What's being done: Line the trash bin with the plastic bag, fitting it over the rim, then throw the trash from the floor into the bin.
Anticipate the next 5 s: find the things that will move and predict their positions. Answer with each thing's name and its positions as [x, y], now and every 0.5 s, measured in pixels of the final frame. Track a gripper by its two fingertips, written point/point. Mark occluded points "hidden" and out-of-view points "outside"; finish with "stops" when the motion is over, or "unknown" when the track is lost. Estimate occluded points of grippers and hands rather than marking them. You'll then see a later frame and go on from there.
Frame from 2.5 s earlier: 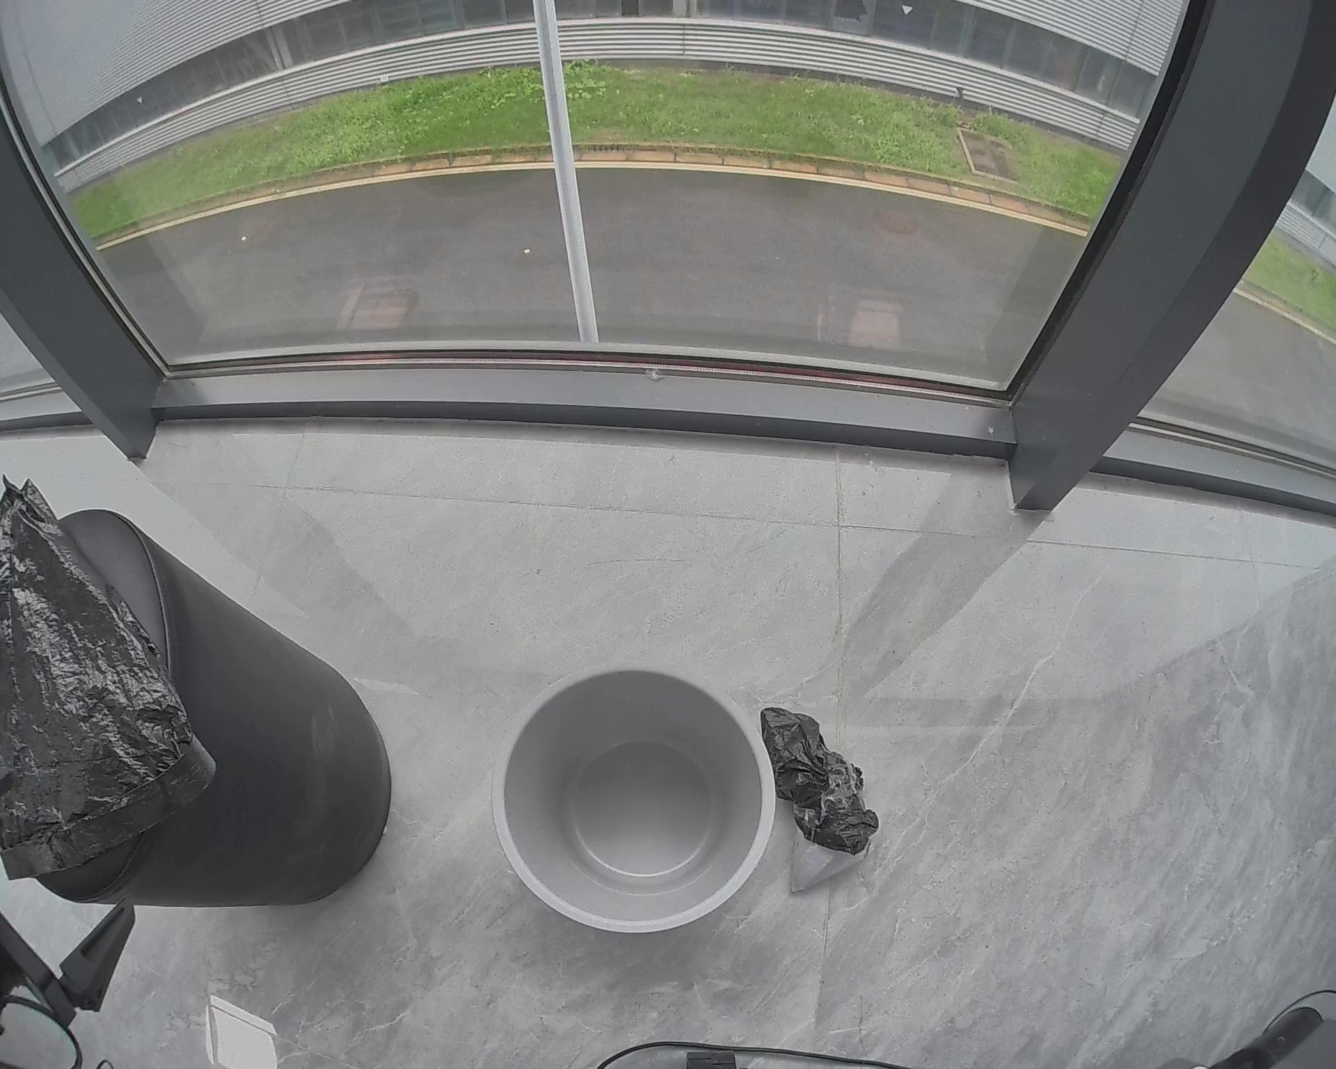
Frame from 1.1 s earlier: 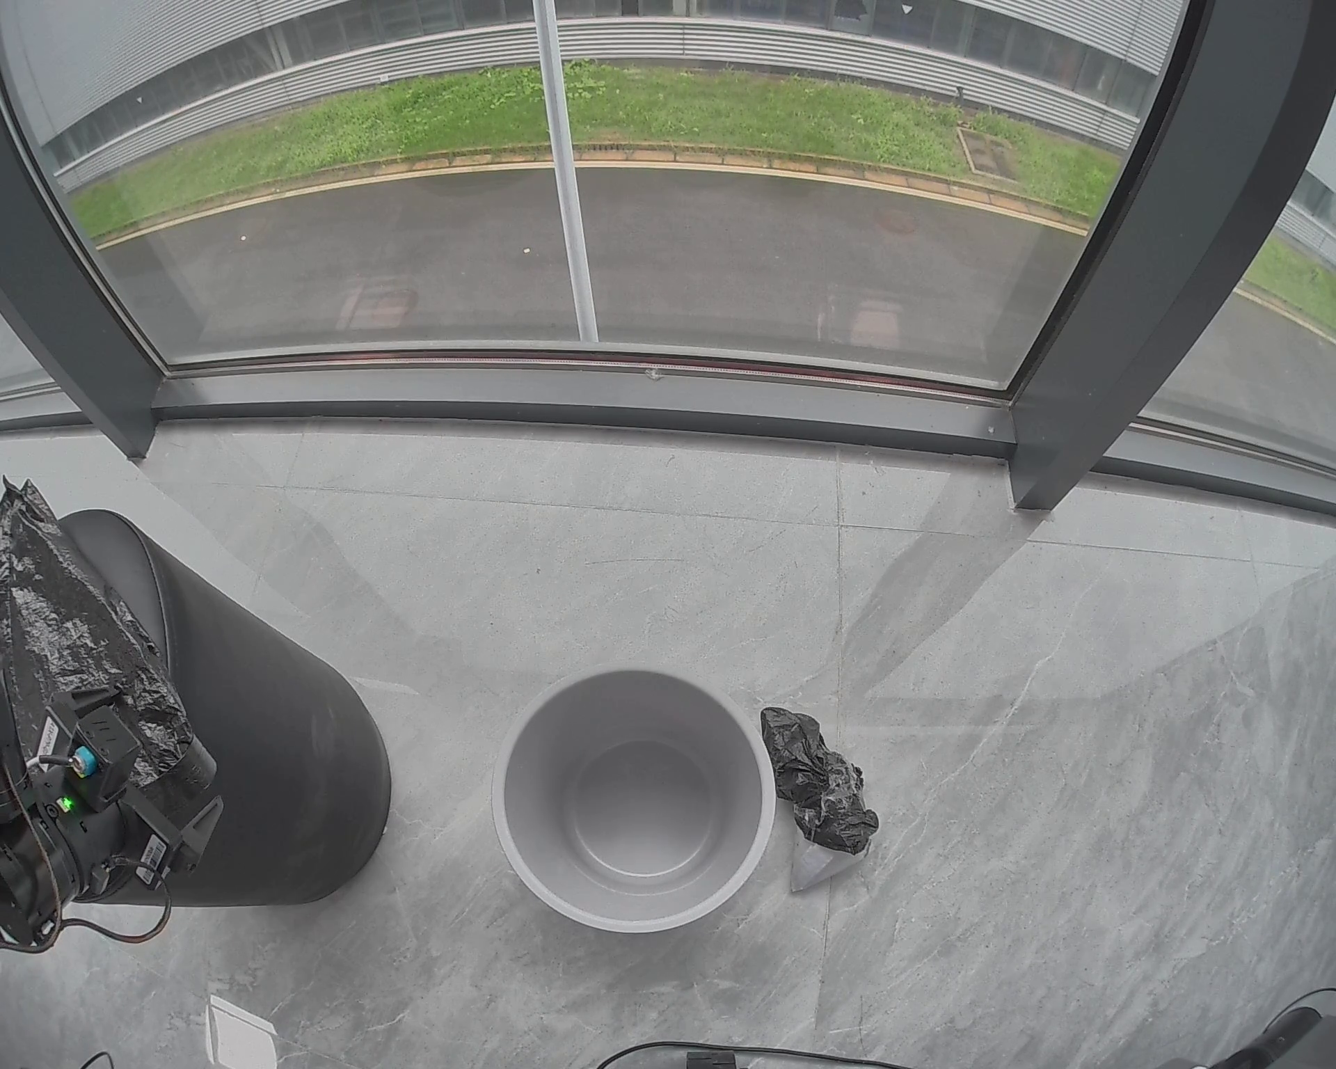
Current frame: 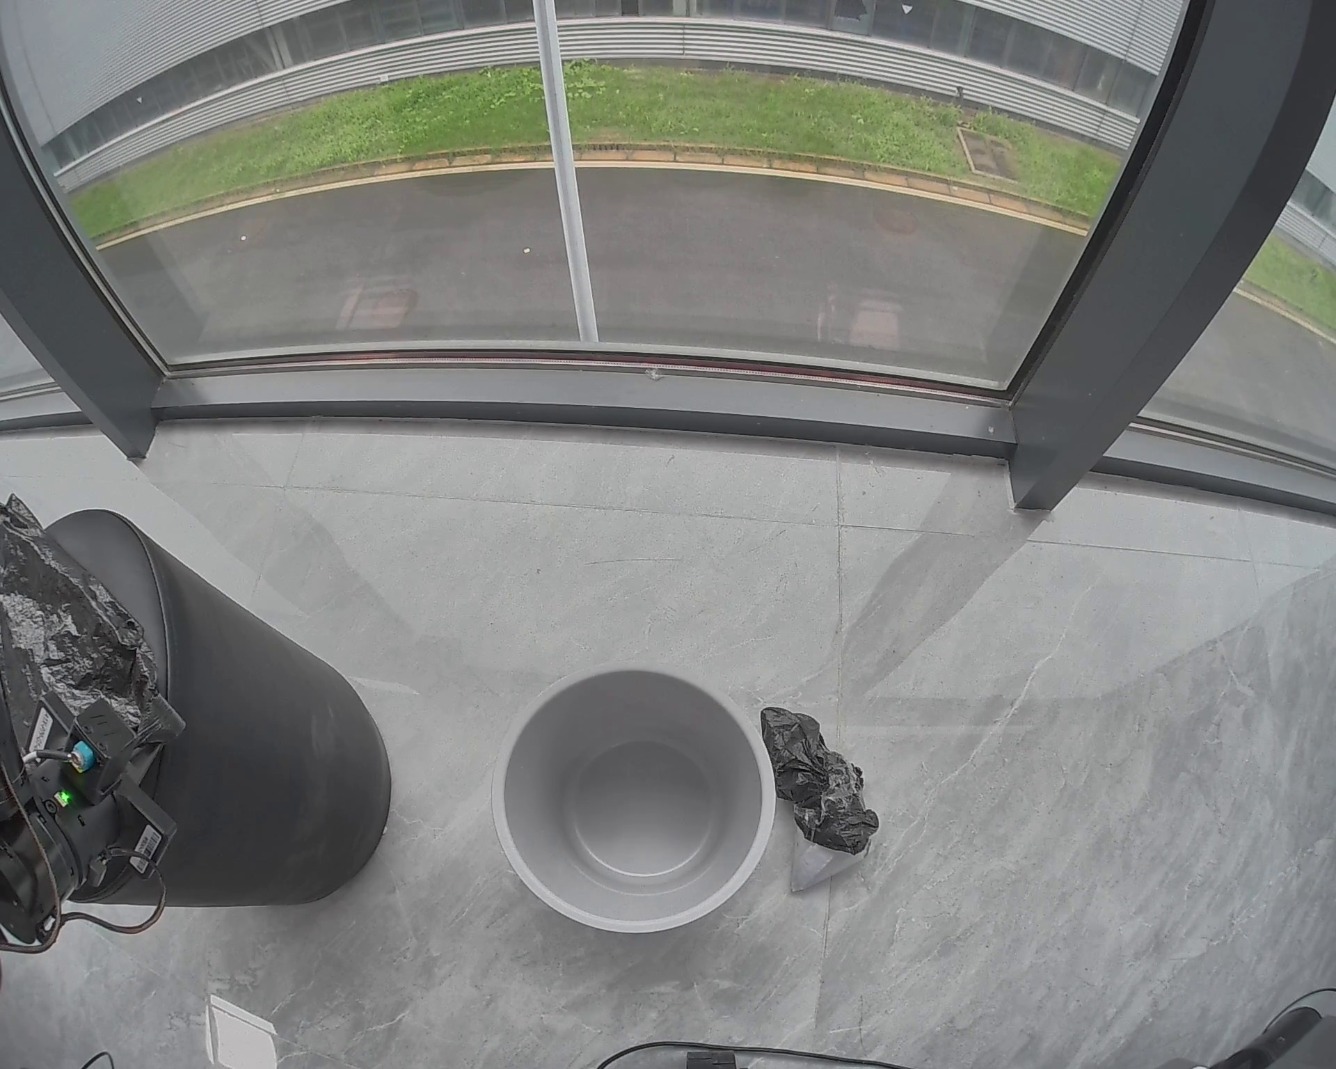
black plastic bag: [67, 693] [49, 698] [78, 699] [137, 658] [254, 573] [394, 430] [408, 374] [388, 391] [357, 397] [341, 405] [347, 418]
robot's left gripper: [153, 735]/[157, 740] [123, 670]/[128, 672] [61, 462]/[64, 458] [142, 423]/[145, 419] [288, 324]/[291, 318] [382, 184]/[386, 178] [364, 121]/[368, 114] [345, 90]/[348, 81] [302, 78]/[304, 67] [279, 75]/[281, 64] [278, 55]/[279, 44]
robot's right gripper: outside outside outside [1227, 443]/[1295, 497] [1108, 410]/[1202, 442] [854, 443]/[995, 444] [705, 561]/[859, 530] [638, 519]/[789, 488] [601, 546]/[745, 509] [581, 587]/[722, 556] [534, 629]/[671, 597]

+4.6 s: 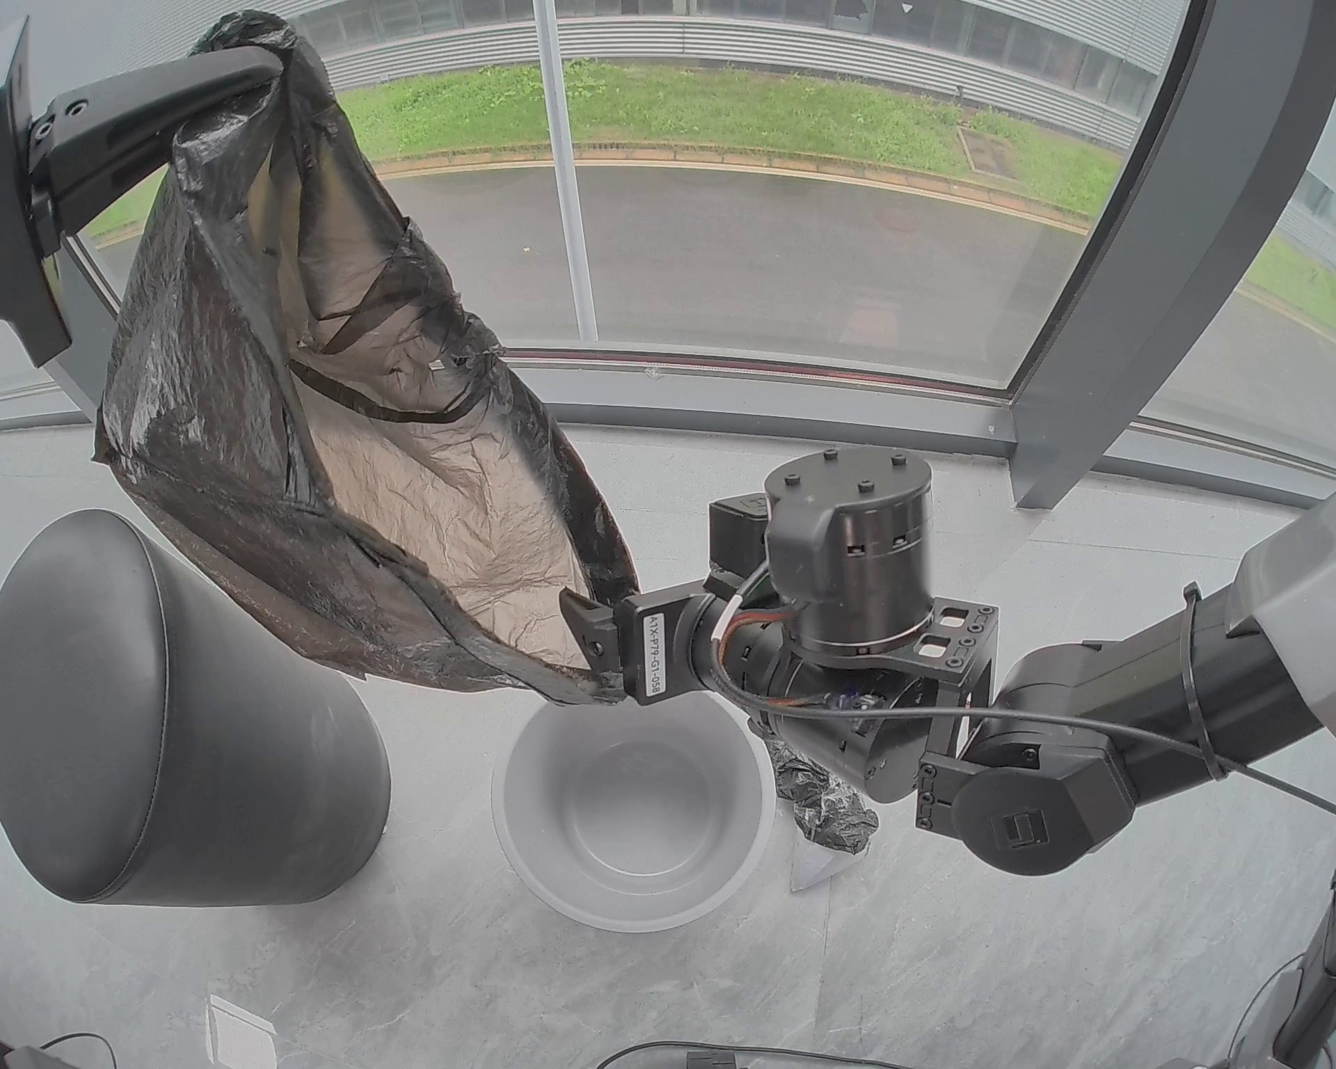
black plastic bag: [338, 407] [350, 416] [398, 447] [549, 620] [633, 716] [665, 736] [645, 721] [600, 714] [582, 714] [567, 736] [569, 770]
robot's left gripper: [276, 71]/[278, 60] [280, 56]/[281, 44] [272, 78]/[273, 66] [295, 395]/[296, 386] [408, 509]/[408, 502] [484, 557]/[485, 551] [477, 566]/[478, 560] [442, 571]/[443, 566] [430, 569]/[431, 565] [421, 599]/[422, 595] [433, 636]/[434, 632]
robot's right gripper: [571, 595]/[710, 564] [535, 632]/[661, 601] [630, 638]/[635, 637] [782, 744]/[787, 742] [854, 845]/[858, 842] [856, 846]/[860, 844] [781, 811]/[786, 809] [698, 808]/[702, 806] [667, 810]/[672, 808] [646, 829]/[651, 827] [665, 857]/[669, 855]

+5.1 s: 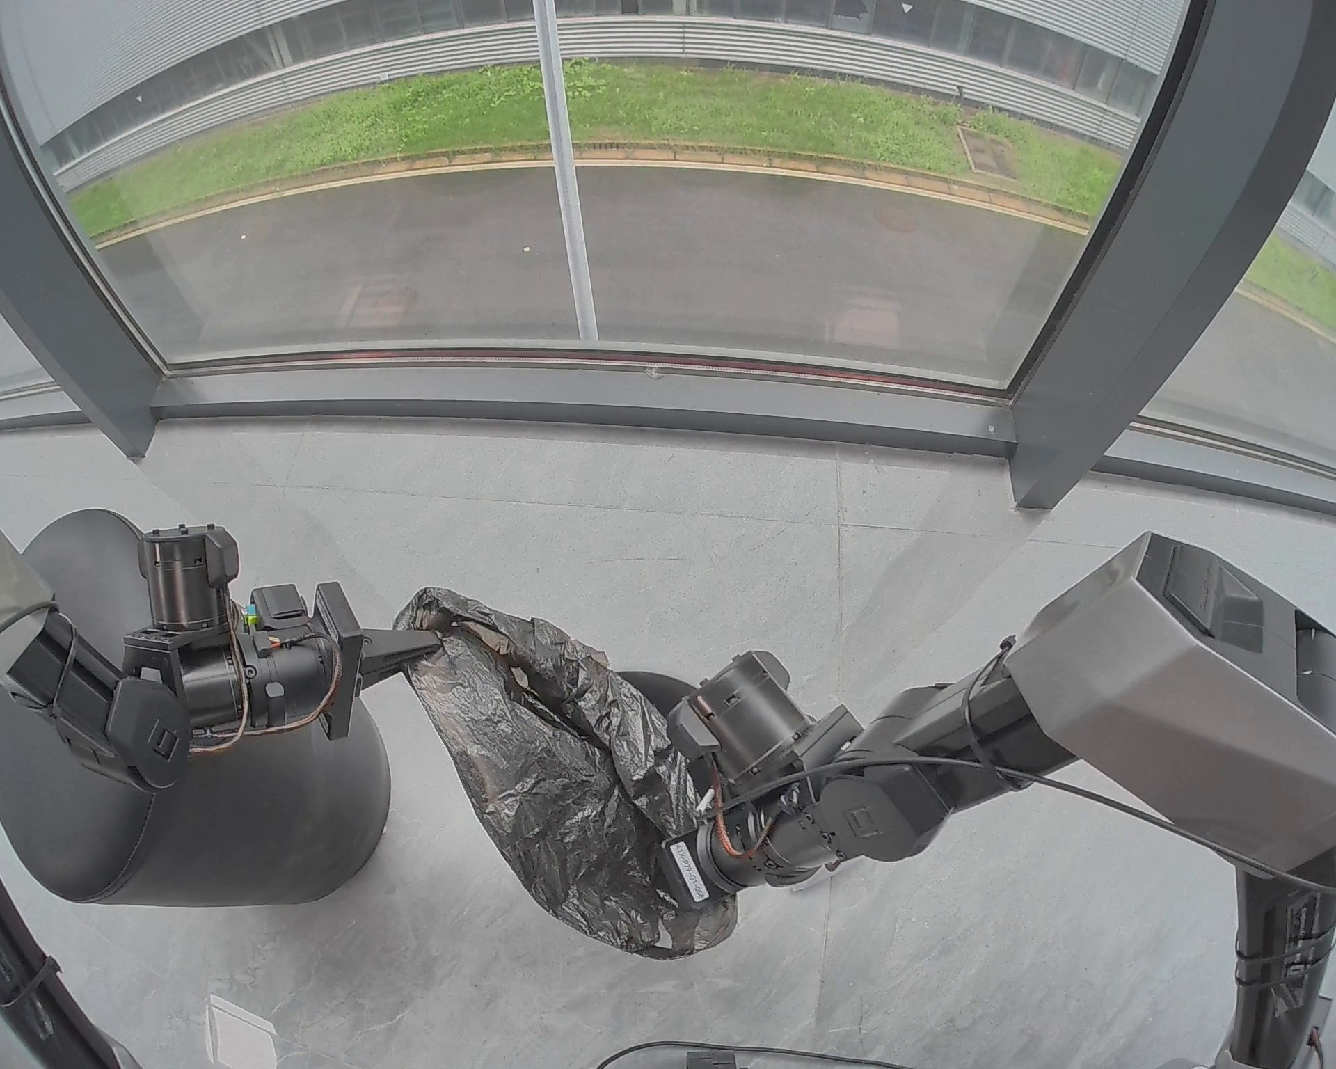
black plastic bag: [570, 777] [612, 793] [645, 816] [655, 817] [664, 812] [633, 833] [634, 828] [632, 819] [632, 804] stops
robot's left gripper: [437, 650]/[438, 646] [474, 739]/[476, 736] [509, 806]/[512, 805] [519, 817]/[523, 816] [517, 810]/[520, 809] [515, 804]/[518, 803] [515, 794]/[518, 792] [510, 784]/[513, 783] stops
robot's right gripper: [685, 870]/[689, 868] [725, 825]/[729, 824] [767, 824]/[771, 822] [768, 819]/[773, 817] [719, 816]/[818, 782] [690, 781]/[793, 747] [659, 755]/[760, 718] [667, 710]/[764, 675] [668, 677]/[768, 644] [679, 673]/[781, 640] [692, 670]/[792, 639]

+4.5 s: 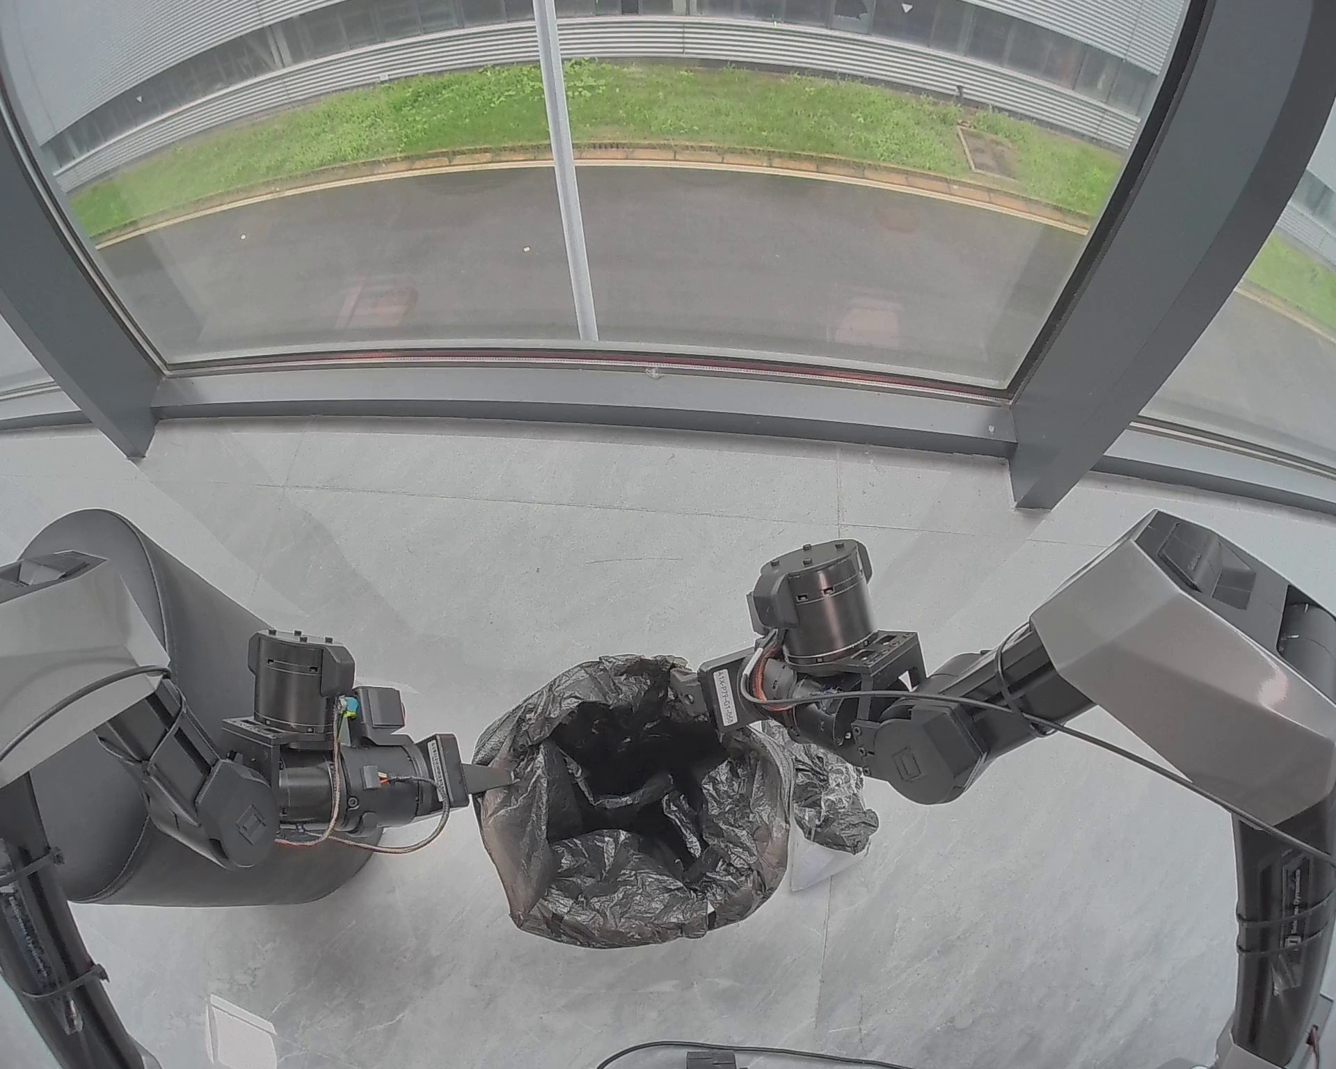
gray round trash bin: [628, 806] [634, 797] [633, 785] [629, 773] [630, 772] [641, 779] stops
robot's left gripper: [507, 781]/[510, 780] [507, 781]/[510, 780] [512, 756]/[516, 755] [511, 770]/[514, 768] [509, 762]/[512, 761] [510, 761]/[513, 760] [519, 746]/[522, 745] [513, 746]/[516, 745] [507, 746]/[510, 745] stops
robot's right gripper: [679, 673]/[781, 640] [692, 670]/[792, 639] [701, 670]/[799, 641] [703, 677]/[799, 649] [703, 675]/[800, 647] [692, 670]/[792, 641] [708, 650]/[809, 623] [674, 700]/[775, 660] [643, 692]/[743, 653] [618, 698]/[716, 658] [609, 703]/[708, 661]

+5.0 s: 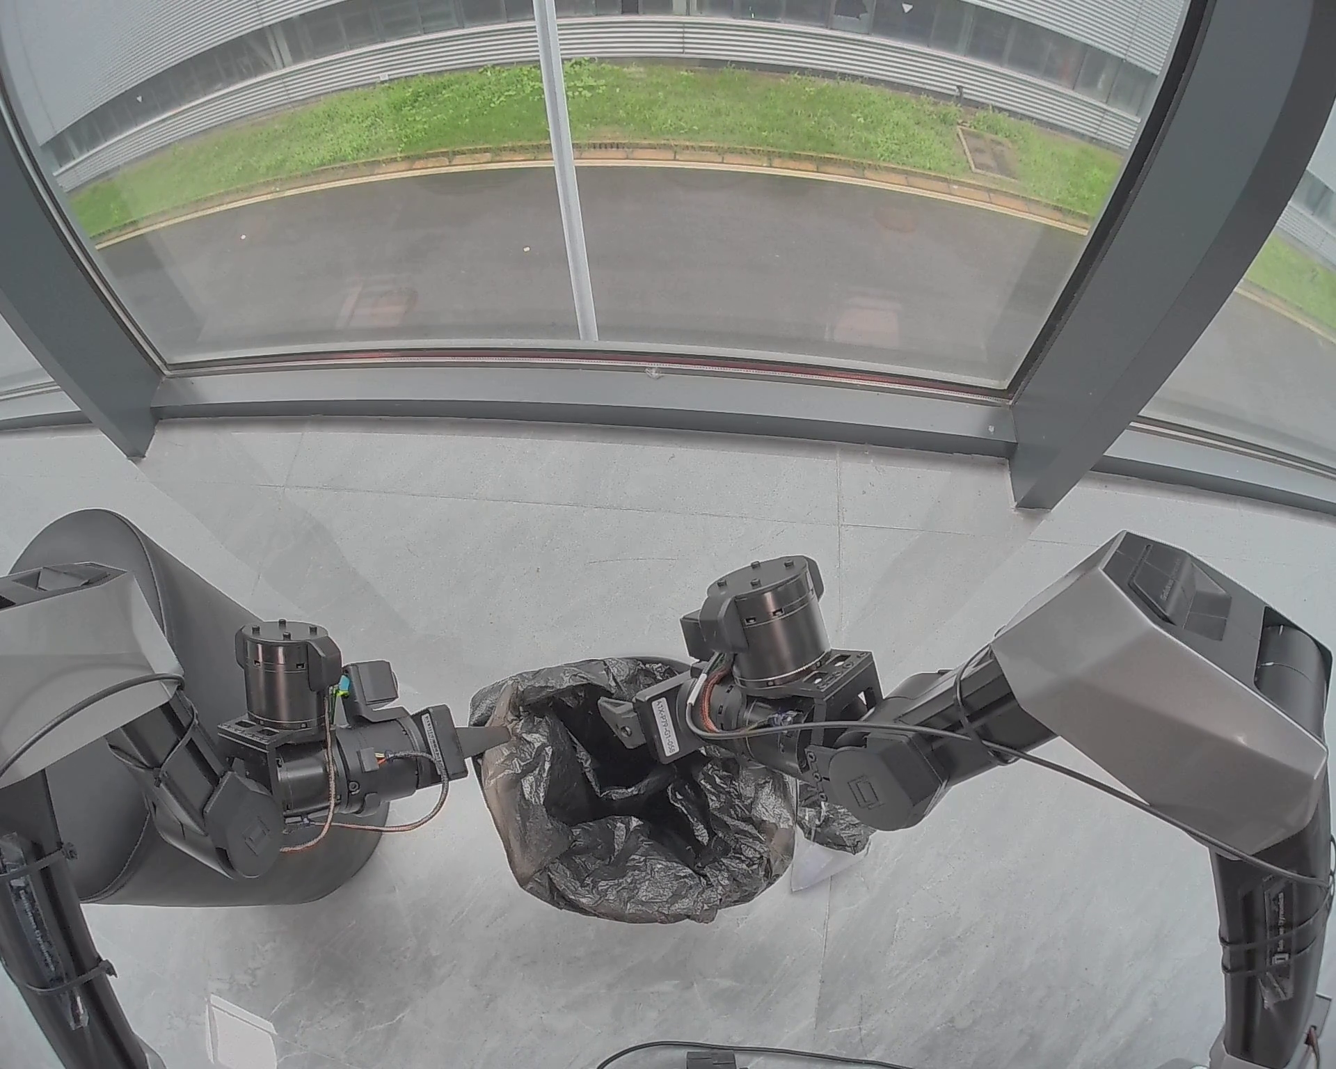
robot's left gripper: [506, 738]/[508, 737] [505, 737]/[508, 736] [506, 737]/[509, 736] [504, 737]/[507, 735] [506, 733]/[509, 732] [514, 718]/[517, 717] [509, 712]/[512, 711] [506, 711]/[509, 710] [479, 717]/[537, 693] [469, 728]/[533, 701] [475, 754]/[543, 739]
robot's right gripper: [609, 703]/[708, 661] [601, 729]/[700, 685] [630, 726]/[695, 697] [667, 697]/[671, 696] [703, 661]/[707, 659] [725, 633]/[728, 632] [727, 633]/[731, 632] [678, 645]/[778, 616] [679, 641]/[780, 613] [685, 649]/[787, 622] [676, 690]/[778, 658]

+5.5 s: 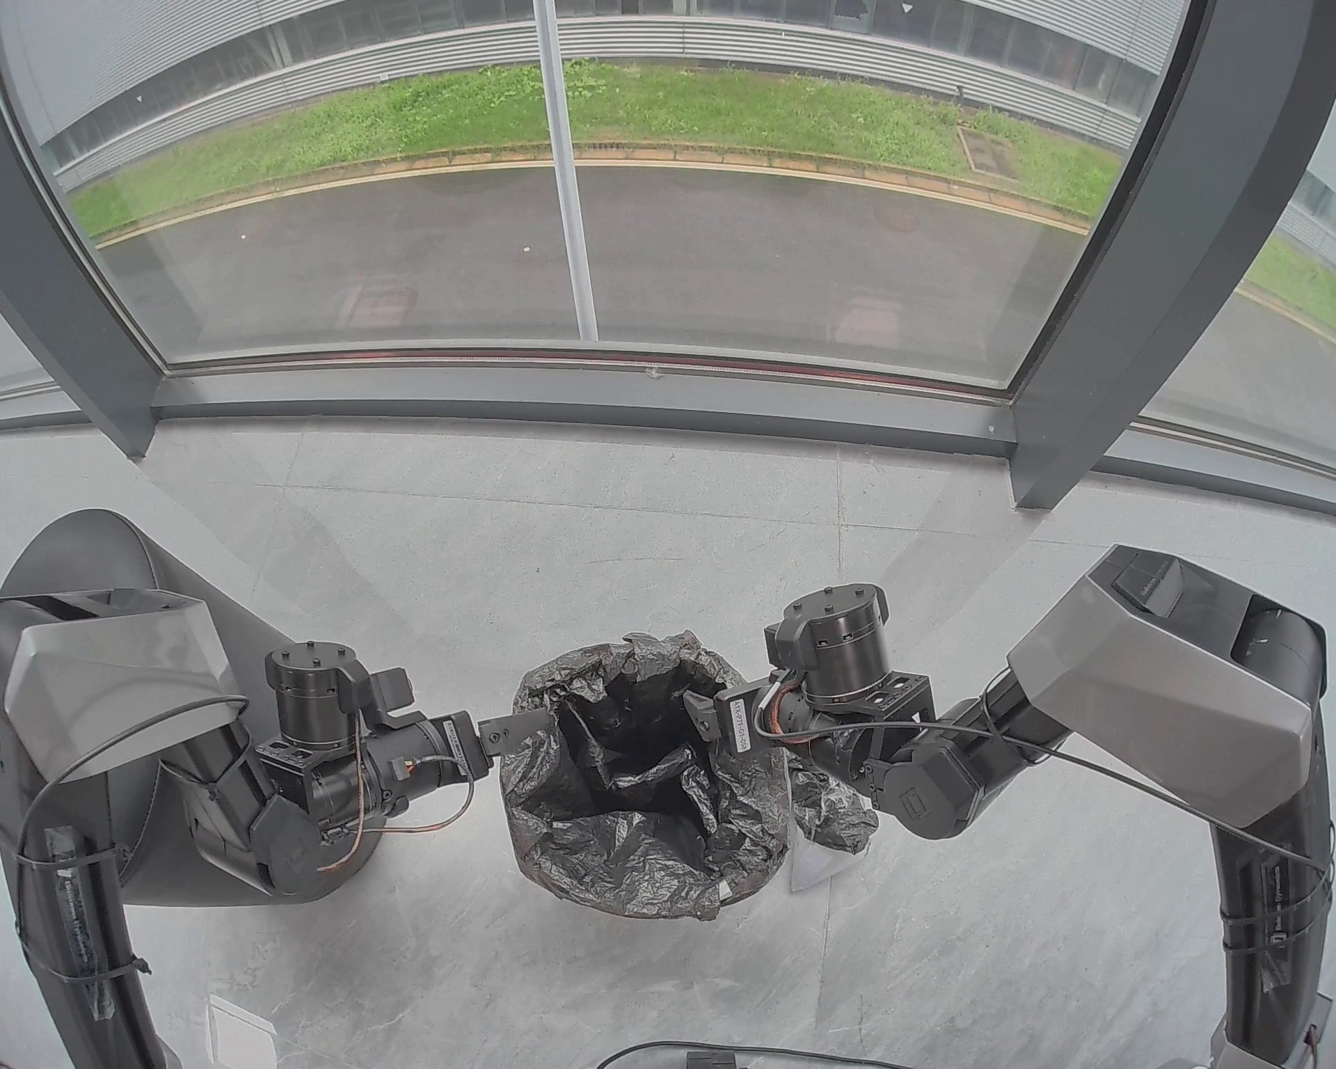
robot's left gripper: [475, 733]/[545, 719] [434, 657]/[506, 639] [321, 631]/[406, 604] [288, 647]/[370, 624] [283, 649]/[363, 624] [291, 661]/[372, 637] [294, 667]/[375, 643] [299, 675]/[381, 651] [301, 680]/[383, 655] stops
robot's right gripper: [693, 697]/[790, 667] [706, 720]/[801, 689] [703, 701]/[807, 668] [813, 715]/[912, 683] [792, 693]/[878, 648] [760, 687]/[841, 644] [751, 665]/[834, 630] [748, 652]/[829, 620] [749, 682]/[828, 650] [752, 712]/[828, 679] [756, 734]/[831, 701]

